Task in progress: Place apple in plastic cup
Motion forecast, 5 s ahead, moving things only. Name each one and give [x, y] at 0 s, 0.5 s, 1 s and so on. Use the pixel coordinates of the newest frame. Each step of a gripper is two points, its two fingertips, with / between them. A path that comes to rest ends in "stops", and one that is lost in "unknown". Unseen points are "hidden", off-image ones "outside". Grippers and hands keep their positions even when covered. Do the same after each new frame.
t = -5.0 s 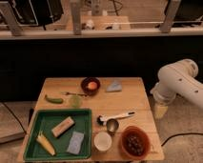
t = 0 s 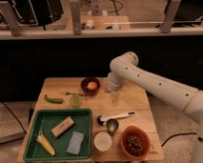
robot's right gripper: [112, 101]/[103, 83] [108, 99]/[99, 81] [106, 97]/[96, 80] [104, 95]/[94, 79] [102, 94]/[92, 78] [101, 93]/[91, 78] [100, 92]/[89, 77] [99, 91]/[88, 77] [98, 91]/[87, 76] [99, 89]/[86, 75] [98, 86]/[83, 74]

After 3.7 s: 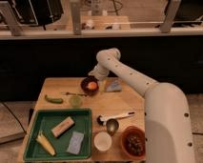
robot's right gripper: [99, 90]/[88, 76] [98, 90]/[87, 76] [99, 87]/[85, 75] [96, 85]/[81, 74] [93, 84]/[79, 74] [92, 86]/[77, 76] [93, 87]/[79, 77] [93, 89]/[80, 79] [93, 89]/[83, 80] [96, 90]/[82, 79] [95, 91]/[83, 81]

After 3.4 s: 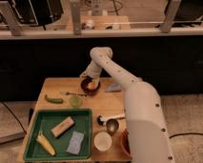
dark red bowl: [90, 86] [90, 86] [91, 87] [92, 87] [92, 87] [92, 87] [93, 87] [94, 88] [95, 89] [94, 89] [93, 88]
robot's right gripper: [93, 88]/[80, 78] [93, 89]/[82, 79] [95, 90]/[83, 79] [95, 91]/[82, 80] [95, 91]/[83, 80] [96, 91]/[84, 80] [96, 92]/[85, 82] [95, 91]/[86, 83] [96, 92]/[85, 81] [93, 88]/[87, 83] [89, 85]/[88, 84]

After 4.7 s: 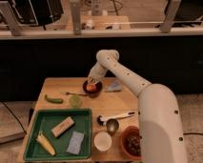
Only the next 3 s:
robot's right gripper: [90, 86]/[88, 84] [90, 86]/[87, 83] [95, 89]/[83, 79] [96, 90]/[82, 78] [96, 91]/[82, 80] stops

